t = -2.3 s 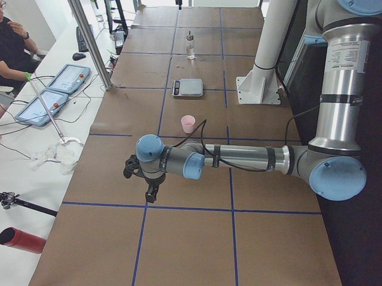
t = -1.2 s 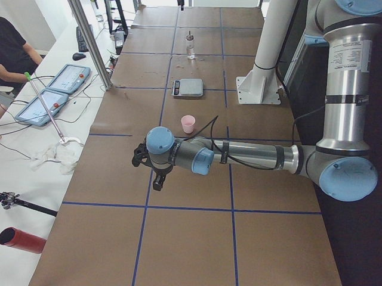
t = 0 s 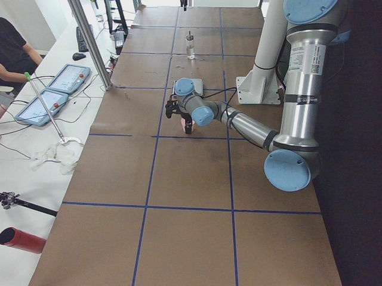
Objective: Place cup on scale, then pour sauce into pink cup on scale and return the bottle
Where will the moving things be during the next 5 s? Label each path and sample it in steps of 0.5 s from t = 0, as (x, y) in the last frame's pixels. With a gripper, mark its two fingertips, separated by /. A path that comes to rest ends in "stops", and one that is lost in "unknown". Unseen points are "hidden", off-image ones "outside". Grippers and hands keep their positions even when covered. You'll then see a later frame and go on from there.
pink cup: (188, 124) (188, 124) (188, 124) (188, 121) (188, 109) (189, 92) (190, 79) stops
robot's left gripper: (190, 133)/(191, 119) (188, 134)/(190, 120) (190, 133)/(192, 122) (190, 128)/(190, 127) (185, 101)/(185, 101) (191, 83)/(191, 83) (192, 82)/(192, 81) (192, 82)/(192, 81) (192, 76)/(191, 70) (188, 77)/(187, 70) (183, 79)/(182, 72)
robot's right gripper: (188, 13)/(185, 9) (188, 13)/(185, 9) (188, 13)/(185, 10) (188, 13)/(185, 10) (187, 11)/(184, 8) (190, 14)/(188, 11) (192, 15)/(189, 13) (192, 15)/(190, 13) (195, 15)/(193, 14) (200, 18)/(198, 18) (204, 30)/(203, 28)

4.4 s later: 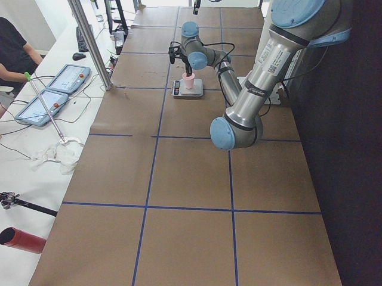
robot's left gripper: (189, 76)/(188, 70) (184, 79)/(183, 72) (181, 81)/(180, 74) (173, 89)/(173, 81) (168, 99)/(169, 90) (167, 103)/(168, 95) stops
robot's right gripper: (199, 17)/(197, 17) (204, 28)/(202, 27) (207, 41)/(205, 37) (206, 46)/(205, 40) (205, 49)/(204, 43) (203, 51)/(202, 44) (196, 52)/(197, 45) (194, 53)/(195, 46) (193, 52)/(193, 45) (191, 54)/(192, 47) (189, 53)/(189, 48)

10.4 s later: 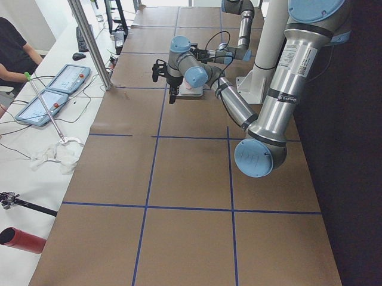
robot's right gripper: (184, 59)/(184, 51) (184, 63)/(184, 54) (187, 60)/(187, 53) (190, 55)/(190, 49) (191, 52)/(191, 47) (191, 52)/(192, 47) (191, 52)/(192, 47) (192, 53)/(192, 48) (192, 53)/(192, 48) (193, 54)/(194, 48) (196, 55)/(196, 49)

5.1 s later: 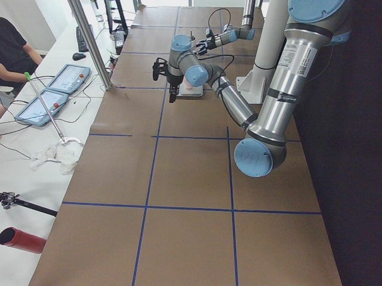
robot's left gripper: (172, 102)/(172, 91) (171, 102)/(172, 91) (172, 104)/(172, 92) (170, 114)/(173, 100) (165, 129)/(171, 115) (155, 154)/(164, 140) (154, 170)/(162, 154) (156, 186)/(162, 168) (153, 203)/(156, 182) (154, 200)/(156, 179) (155, 196)/(158, 175)
robot's right gripper: (197, 55)/(197, 49) (204, 54)/(203, 47) (206, 42)/(204, 36) (202, 39)/(201, 33) (192, 37)/(190, 30) (185, 29)/(184, 24) (188, 21)/(188, 18) (191, 13)/(188, 9) (193, 7)/(191, 2) stops

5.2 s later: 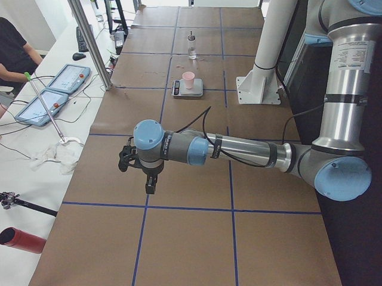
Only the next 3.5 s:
robot's left gripper: (153, 190)/(157, 169) (155, 201)/(158, 180) (156, 211)/(157, 189) (155, 207)/(157, 186) (155, 203)/(158, 182) stops

